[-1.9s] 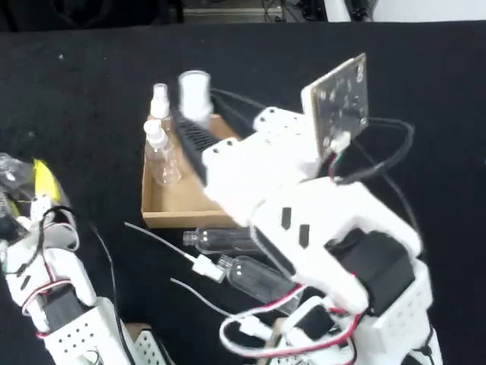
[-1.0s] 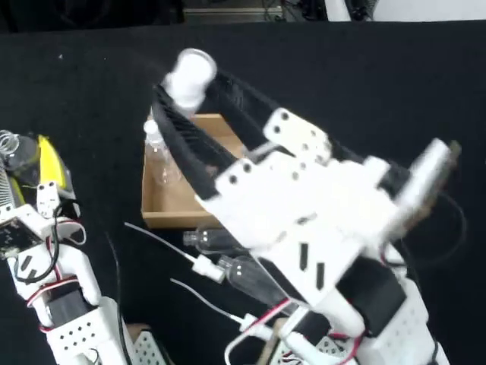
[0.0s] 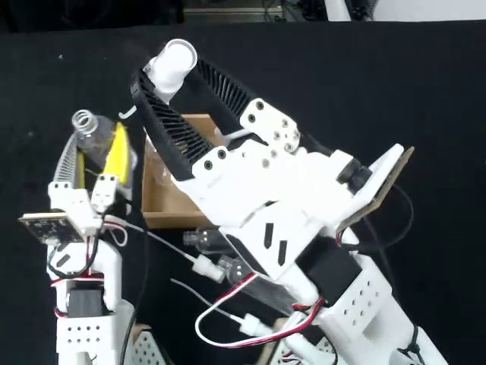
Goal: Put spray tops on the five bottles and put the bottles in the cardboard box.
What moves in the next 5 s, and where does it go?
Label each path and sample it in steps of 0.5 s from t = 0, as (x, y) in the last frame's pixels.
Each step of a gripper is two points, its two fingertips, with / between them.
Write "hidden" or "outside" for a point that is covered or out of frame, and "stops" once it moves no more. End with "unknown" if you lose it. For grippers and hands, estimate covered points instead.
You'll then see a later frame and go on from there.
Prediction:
clear plastic bottle: (105, 147) (140, 150) (147, 151) stops
white spray top: (169, 73) (148, 68) (143, 56) (150, 46) (157, 39) (170, 30) (171, 26) (134, 44) (130, 61) (128, 81) (126, 102)
left gripper: (75, 133)/(120, 122) (115, 132)/(160, 133) (123, 132)/(169, 132) stops
right gripper: (139, 71)/(178, 50) (120, 66)/(154, 47) (118, 52)/(149, 36) (126, 42)/(157, 26) (133, 34)/(166, 19) (145, 25)/(179, 11) (145, 23)/(180, 9) (110, 45)/(139, 28) (121, 66)/(149, 49) (192, 93)/(217, 79) (262, 119)/(286, 109)

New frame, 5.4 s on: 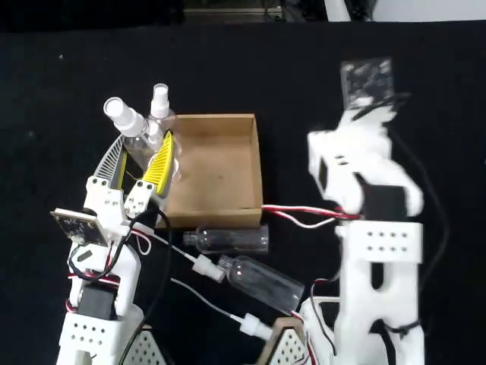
clear plastic bottle: (147, 152) (144, 159) (146, 163) (151, 166) (156, 169) (158, 170) (158, 170) (157, 168) (121, 162) (66, 165) (19, 183)
white spray top: (125, 118) (126, 120) (131, 124) (139, 126) (147, 129) (150, 130) (149, 130) (149, 127) (101, 120) (65, 115) hidden
left gripper: (123, 134)/(169, 132) (123, 143)/(166, 141) (126, 151)/(168, 149) (132, 155)/(172, 153) (137, 158)/(175, 157) (139, 160)/(177, 159) (139, 159)/(177, 158) (138, 157)/(178, 156) (97, 151)/(139, 144) (40, 153)/(76, 138) (0, 171)/(15, 148)
right gripper: (319, 141)/(340, 133) (312, 152)/(329, 147) (308, 158)/(323, 154) (308, 158)/(323, 154) (308, 158)/(323, 154) (307, 158)/(322, 155) (306, 159)/(321, 155) (306, 159)/(321, 155) (306, 159)/(321, 155) (297, 164)/(312, 160) (259, 178)/(272, 174)

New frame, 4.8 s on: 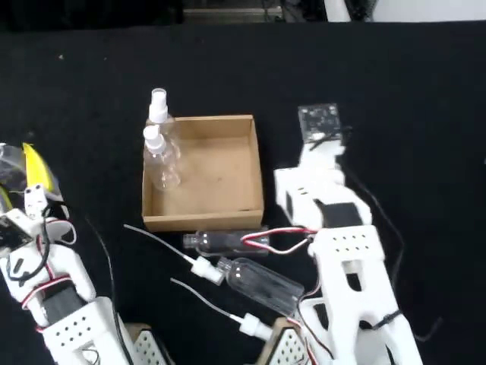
clear plastic bottle: (23, 175) (12, 195) (6, 199) hidden hidden hidden hidden hidden hidden (8, 200) (8, 200)
left gripper: (0, 163)/(24, 143) (0, 182)/(2, 156) (0, 194)/(0, 174) (0, 197)/(0, 178) (0, 199)/(0, 181) (0, 199)/(0, 181) (0, 199)/(0, 181) (0, 199)/(0, 181) (0, 197)/(0, 178) stops
right gripper: (284, 171)/(298, 167) (222, 189)/(232, 185) (179, 198)/(188, 193) (173, 197)/(181, 192) (167, 195)/(175, 190) (163, 186)/(170, 181) (160, 182)/(168, 177) (163, 183)/(170, 178) (179, 176)/(186, 171) (191, 170)/(198, 165) (191, 170)/(198, 165)

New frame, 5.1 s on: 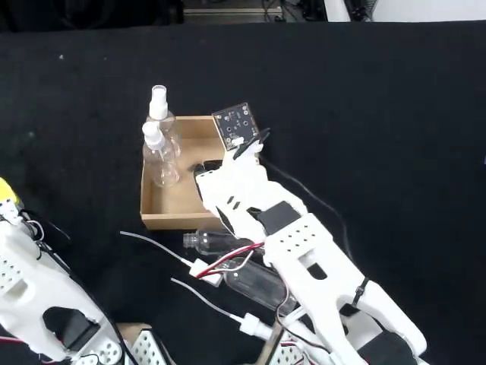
left gripper: (0, 196)/(0, 176) (0, 196)/(0, 177) (0, 192)/(1, 170) (0, 192)/(0, 171) (0, 194)/(0, 175) (0, 206)/(0, 191) (0, 213)/(0, 200) (0, 207)/(0, 191) (0, 200)/(0, 182) (0, 196)/(0, 176) (0, 192)/(0, 172)

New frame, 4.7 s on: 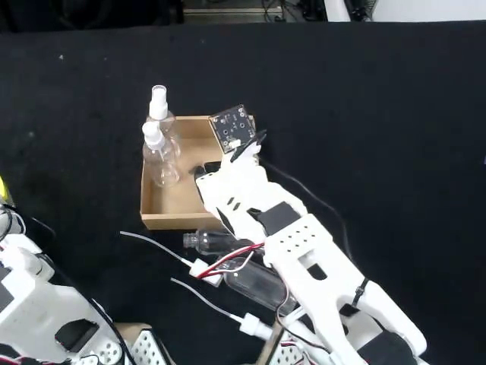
clear plastic bottle: (5, 196) (5, 194) (6, 191) (6, 190) (7, 191) (7, 192) (8, 193) (15, 189) (48, 171) (93, 170) (137, 168)
white spray top: hidden hidden hidden hidden hidden hidden hidden hidden (24, 137) (71, 135) (118, 133)
left gripper: (0, 194)/(0, 174) (0, 191)/(0, 170) (0, 188)/(0, 166) (0, 187)/(0, 164) (0, 187)/(0, 165) (0, 188)/(0, 167) (0, 188)/(0, 168) (2, 182)/(10, 163) (18, 155)/(60, 141) (66, 152)/(108, 144) (113, 149)/(156, 147)
right gripper: (191, 171)/(198, 167) (191, 171)/(198, 167) (191, 171)/(198, 167) (191, 171)/(198, 167) (191, 171)/(198, 167) (191, 171)/(198, 167) (197, 168)/(204, 164) (202, 165)/(209, 161) (207, 164)/(214, 159) (219, 161)/(226, 157) (231, 158)/(238, 154)

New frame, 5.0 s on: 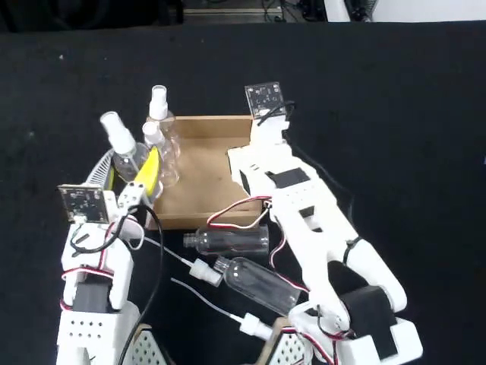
clear plastic bottle: (137, 168) (151, 174) (154, 180) (155, 183) (156, 187) (159, 192) (161, 196) stops
white spray top: (118, 133) (136, 139) (141, 144) (142, 148) (145, 155) (152, 162) (155, 171) stops
left gripper: (113, 149)/(156, 147) (131, 154)/(172, 154) (135, 160)/(175, 161) (136, 163)/(177, 165) (138, 167)/(179, 169) (140, 170)/(182, 172) (141, 172)/(183, 175) (122, 185)/(166, 185) (95, 203)/(135, 198) (91, 218)/(124, 212) (96, 221)/(124, 212)
right gripper: (231, 158)/(238, 154) (231, 158)/(238, 154) (231, 158)/(238, 154) (225, 162)/(233, 158) (199, 178)/(207, 173) (192, 186)/(200, 182) (191, 186)/(199, 182) (194, 186)/(202, 181) (218, 180)/(226, 175) (243, 193)/(250, 185) (232, 245)/(237, 233)

